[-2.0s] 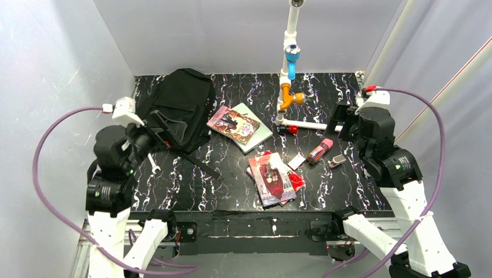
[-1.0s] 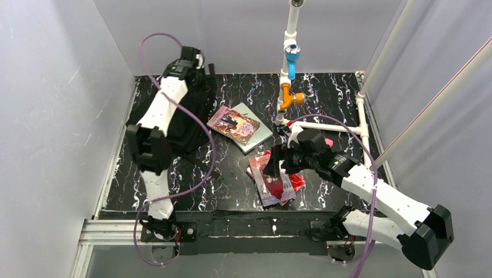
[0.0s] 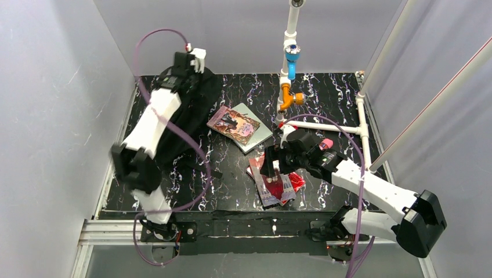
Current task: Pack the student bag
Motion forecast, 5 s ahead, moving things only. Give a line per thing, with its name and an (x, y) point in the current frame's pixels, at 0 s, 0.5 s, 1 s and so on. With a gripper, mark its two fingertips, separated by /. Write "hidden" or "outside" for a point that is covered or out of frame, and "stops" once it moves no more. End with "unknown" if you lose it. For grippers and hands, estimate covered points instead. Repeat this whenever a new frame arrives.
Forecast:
black backpack: (181, 118) (205, 145) (206, 152) (204, 151) (204, 151) (204, 151) (204, 151) (205, 151) stops
left gripper: (210, 78)/(211, 81) (226, 136)/(226, 139) (234, 146)/(234, 149) (210, 159)/(203, 167) (201, 163)/(193, 173) (197, 165)/(190, 175) (198, 167)/(192, 175) (198, 173)/(195, 176) (194, 168)/(192, 171) (192, 167)/(191, 170) (210, 167)/(204, 174)
right gripper: (266, 158)/(260, 174) (247, 160)/(242, 176) (234, 166)/(230, 180) (228, 163)/(227, 177) (220, 167)/(221, 178) (214, 170)/(217, 179) (215, 171)/(217, 178) (224, 177)/(226, 180) (228, 180)/(231, 183) (238, 171)/(240, 174) (246, 166)/(248, 169)

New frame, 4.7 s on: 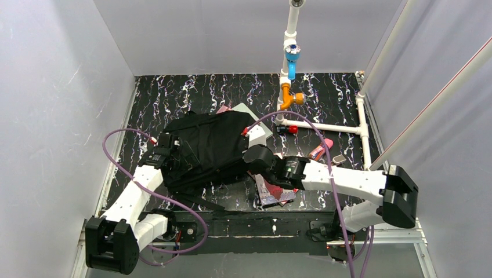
black backpack: (209, 151) (209, 152) (209, 153) (210, 154) (213, 156) (219, 161) (216, 162) (209, 162) (195, 163) (198, 160) (207, 159)
left gripper: (192, 167)/(191, 170) (225, 167)/(215, 178) (230, 165)/(219, 176) (233, 163)/(223, 174) (234, 164)/(224, 175) (232, 169)/(224, 178) (245, 166)/(236, 176) (234, 165)/(229, 173) (209, 175)/(204, 180) (206, 173)/(201, 177) (222, 163)/(217, 170)
right gripper: (246, 168)/(248, 171) (245, 164)/(248, 167) (247, 162)/(249, 165) (248, 161)/(251, 164) (254, 156)/(257, 159) (265, 149)/(267, 152) (263, 149)/(264, 152) (252, 147)/(253, 150) (231, 141)/(233, 144) (229, 134)/(230, 137) (239, 131)/(241, 134)

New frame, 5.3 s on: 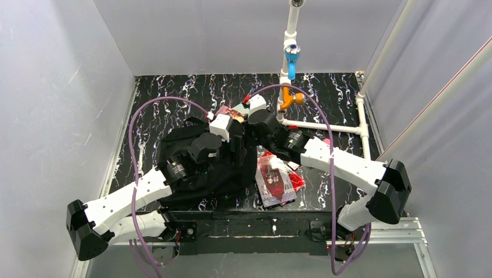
black backpack: (205, 164) (204, 164) (204, 164) (205, 164) (204, 166) (201, 168) (222, 165) (216, 164) (216, 163) (208, 152) (186, 151)
left gripper: (242, 155)/(235, 164) (240, 156)/(235, 163) (239, 157)/(234, 162) (236, 159)/(232, 163) (226, 163)/(223, 166) (218, 172)/(215, 175) (213, 176)/(211, 178) (208, 167)/(206, 169) (209, 153)/(207, 155) (210, 122)/(207, 125) (193, 129)/(191, 132)
right gripper: (244, 136)/(246, 139) (244, 137)/(246, 140) (244, 139)/(245, 142) (242, 141)/(244, 144) (235, 144)/(236, 147) (228, 141)/(230, 144) (243, 128)/(246, 130) (230, 125)/(232, 127) (238, 131)/(240, 133) (226, 125)/(229, 129) (217, 124)/(221, 130)

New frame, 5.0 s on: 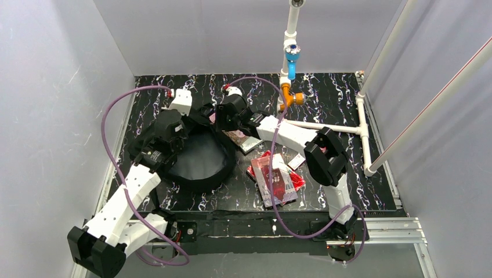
pink and maroon book: (274, 180) (273, 180) (272, 180) (272, 178) (275, 172) (276, 171) (278, 169) (280, 167) (282, 160) (269, 151) (243, 155)
left gripper: (192, 129)/(190, 132) (198, 137)/(195, 140) (201, 145)/(198, 148) (199, 150)/(196, 153) (200, 150)/(198, 153) (200, 150)/(198, 153) (200, 150)/(198, 153) (200, 150)/(198, 153) (200, 148)/(197, 151) (198, 142)/(195, 145) (195, 141)/(192, 144)
right gripper: (216, 124)/(221, 131) (245, 161)/(256, 170) (266, 188)/(280, 200) (269, 191)/(278, 204) (280, 186)/(284, 197) (280, 184)/(284, 195) (280, 182)/(285, 194) (281, 182)/(286, 193) (286, 182)/(289, 188) (279, 171)/(281, 175) (254, 172)/(255, 175)

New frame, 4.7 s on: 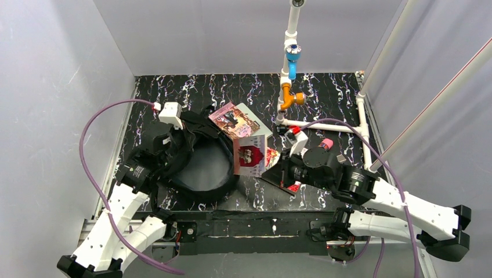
pink and maroon book: (251, 156) (236, 155) (217, 164) (217, 154) (215, 151) (208, 156) hidden hidden (202, 166) (202, 167) hidden
left gripper: (193, 141)/(191, 144) (196, 141)/(194, 144) (196, 144)/(194, 147) (200, 145)/(198, 148) (204, 144)/(202, 147) (205, 144)/(203, 147) (204, 143)/(202, 146) (200, 143)/(198, 146) (196, 145)/(194, 148) (192, 147)/(190, 150) (192, 153)/(184, 157)
right gripper: (261, 174)/(263, 177) (247, 171)/(249, 174) (232, 175)/(234, 178) (226, 155)/(228, 158) (222, 151)/(223, 154) (216, 161)/(217, 165) (206, 165)/(208, 170) (207, 164)/(209, 178) (222, 165)/(223, 187) (238, 166)/(238, 189) (227, 159)/(227, 183)

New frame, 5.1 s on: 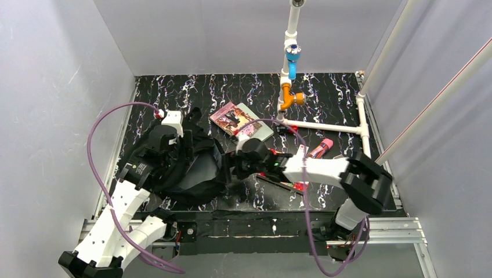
red illustrated book: (284, 171) (284, 171) (284, 171) (283, 171) (281, 169) (275, 168) (270, 170) (268, 174) (265, 179) (262, 177) (259, 171)
left gripper: (192, 155)/(181, 159) (238, 143)/(226, 154) (263, 148)/(257, 162) (271, 153)/(266, 165) (264, 156)/(259, 164) (258, 154)/(254, 161) (254, 153)/(249, 160) (251, 155)/(247, 161) (249, 156)/(244, 162) (248, 155)/(244, 161) (249, 153)/(245, 157)
right gripper: (221, 157)/(221, 180) (288, 164)/(299, 171) (298, 175)/(307, 188) (301, 182)/(309, 196) (297, 182)/(307, 196) (290, 180)/(302, 192) (282, 175)/(295, 186) (276, 170)/(286, 179) (269, 166)/(276, 171) (264, 160)/(269, 163) (261, 151)/(265, 155)

